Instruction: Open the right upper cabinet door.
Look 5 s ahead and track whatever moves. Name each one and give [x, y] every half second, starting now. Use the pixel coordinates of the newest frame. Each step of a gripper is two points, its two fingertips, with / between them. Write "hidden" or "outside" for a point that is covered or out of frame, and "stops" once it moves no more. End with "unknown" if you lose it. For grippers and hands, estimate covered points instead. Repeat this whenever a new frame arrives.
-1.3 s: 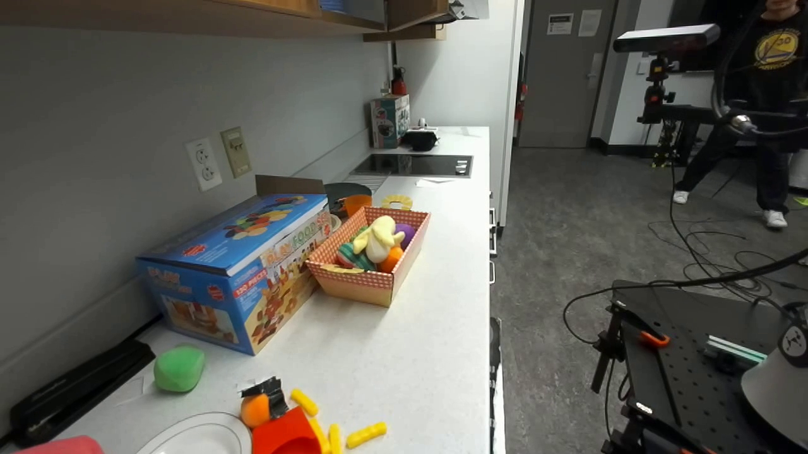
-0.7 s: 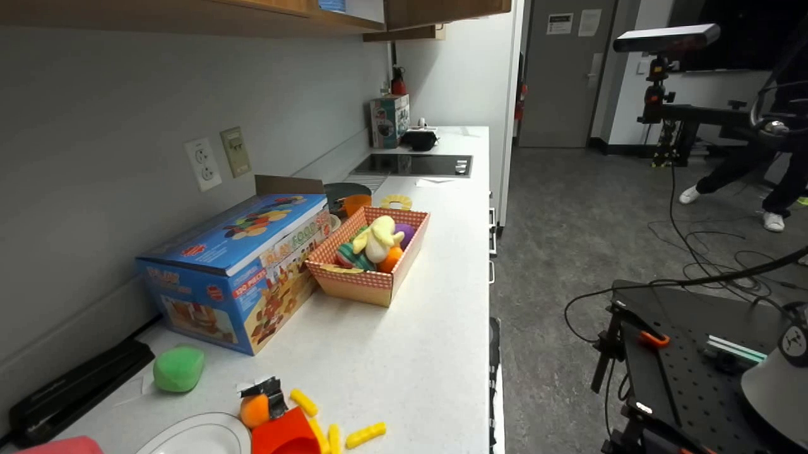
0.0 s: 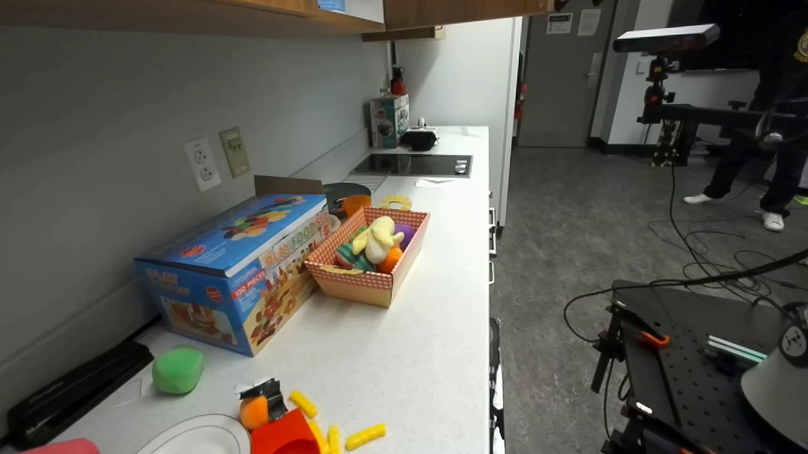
gripper: outside/[558, 4] [591, 18]/[561, 33] [586, 39]/[568, 53] [575, 33]/[564, 40] outside outside outside outside outside outside outside

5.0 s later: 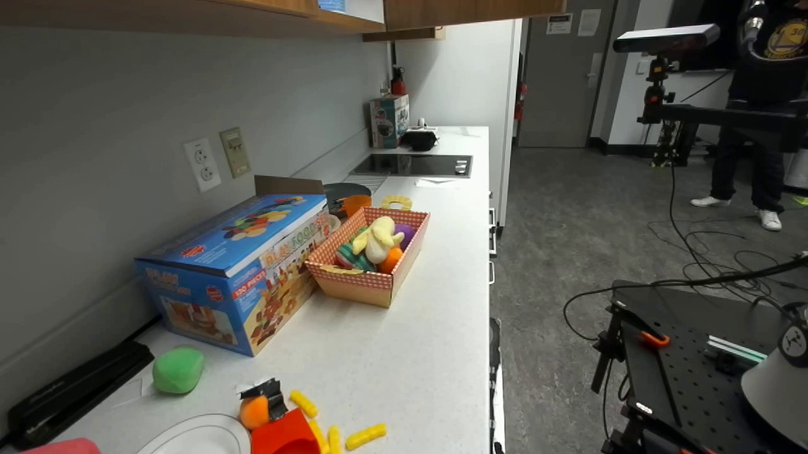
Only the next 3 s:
gripper: outside outside outside outside/[521, 9] outside/[504, 8] outside outside

